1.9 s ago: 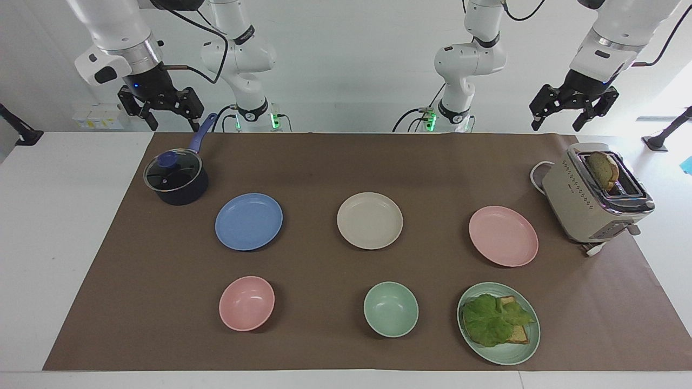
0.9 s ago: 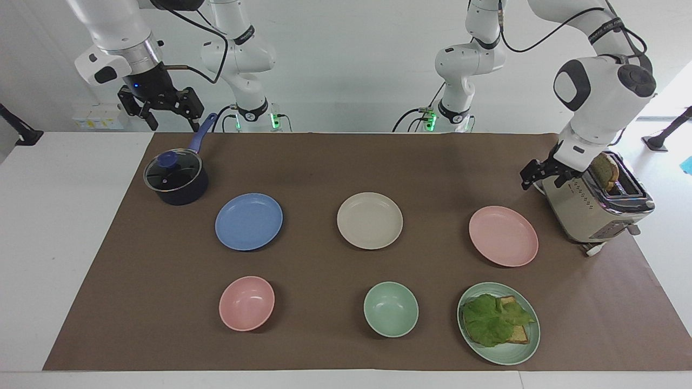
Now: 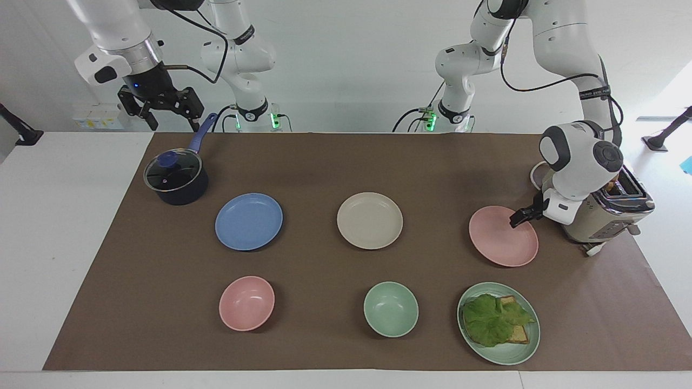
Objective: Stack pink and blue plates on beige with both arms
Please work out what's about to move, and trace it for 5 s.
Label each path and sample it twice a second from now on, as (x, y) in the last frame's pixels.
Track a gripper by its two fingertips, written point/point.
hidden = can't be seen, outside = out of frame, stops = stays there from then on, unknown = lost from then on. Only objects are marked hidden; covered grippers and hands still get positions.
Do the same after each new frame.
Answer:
pink plate: (504, 236) (504, 236) (479, 222) (438, 212) (388, 208) (372, 213) stops
robot's left gripper: (515, 226)/(537, 218) (522, 223)/(525, 222) (525, 213)/(527, 212) (466, 210)/(468, 210) (413, 204)/(415, 204) (403, 209)/(405, 209) (403, 210)/(405, 210) (400, 212)/(406, 212) (411, 209)/(438, 208) (498, 184)/(530, 183) (530, 149)/(568, 148)

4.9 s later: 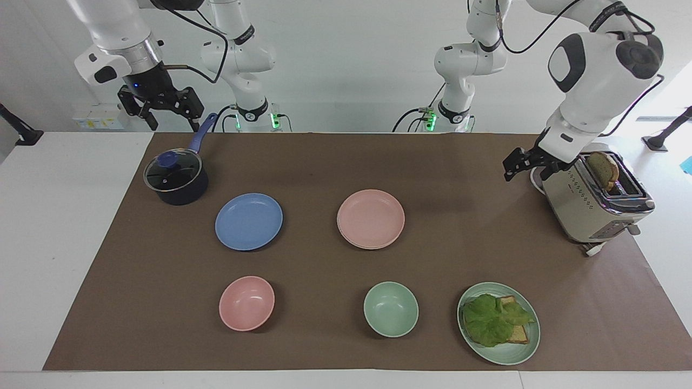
robot's left gripper: (526, 158)/(563, 157) (532, 134)/(570, 133) stops

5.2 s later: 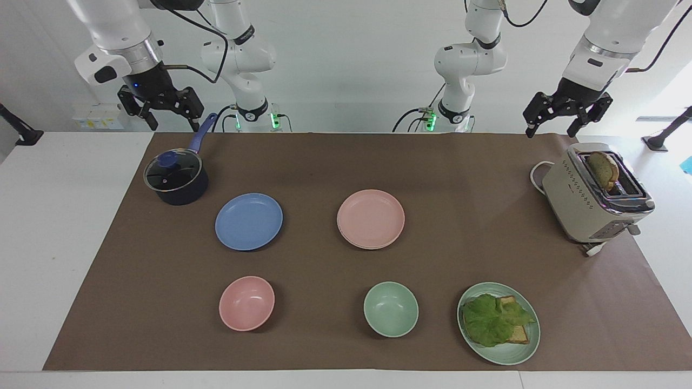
robot's right gripper: (157, 127)/(195, 129) (157, 127)/(195, 129) (157, 127)/(195, 129) (157, 127)/(195, 129) (157, 127)/(195, 129) (149, 127)/(187, 129) (164, 166)/(200, 165) (193, 210)/(224, 207) (204, 222)/(233, 215) (214, 223)/(228, 220) (217, 219)/(220, 218)

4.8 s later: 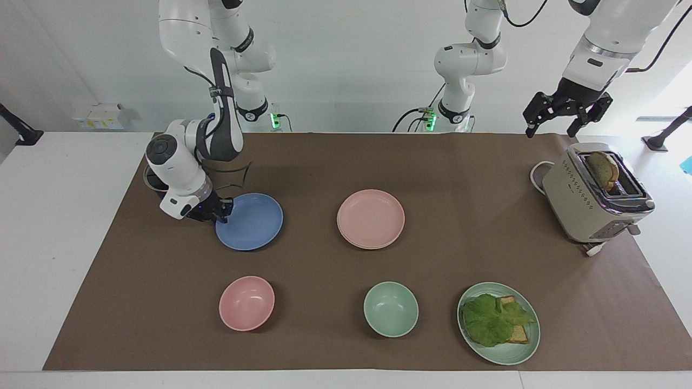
blue plate: (249, 221) (265, 212) (293, 203) (347, 201) (374, 209) (377, 217) (375, 218) (374, 219) stops
robot's right gripper: (219, 222)/(223, 221) (209, 208)/(211, 208) (263, 199)/(265, 199) (322, 194)/(324, 194) (346, 203)/(347, 203) (346, 209)/(348, 209) (345, 210)/(346, 210) (341, 212)/(343, 212) (329, 215)/(342, 215) (294, 212)/(324, 212) (230, 179)/(264, 181)

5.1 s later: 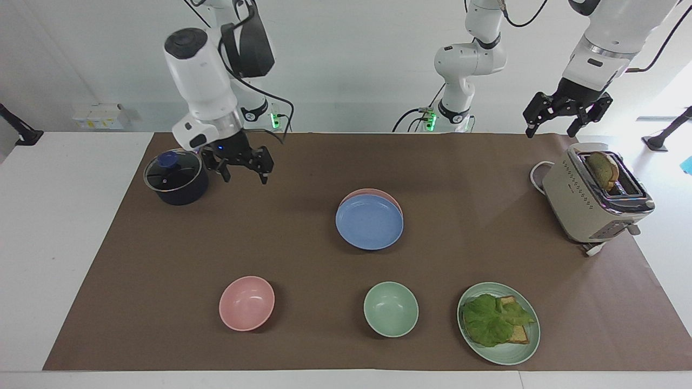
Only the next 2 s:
robot's right gripper: (212, 166)/(247, 168) (168, 124)/(205, 124) (170, 133)/(209, 133) (156, 127)/(197, 128) (158, 125)/(199, 125)

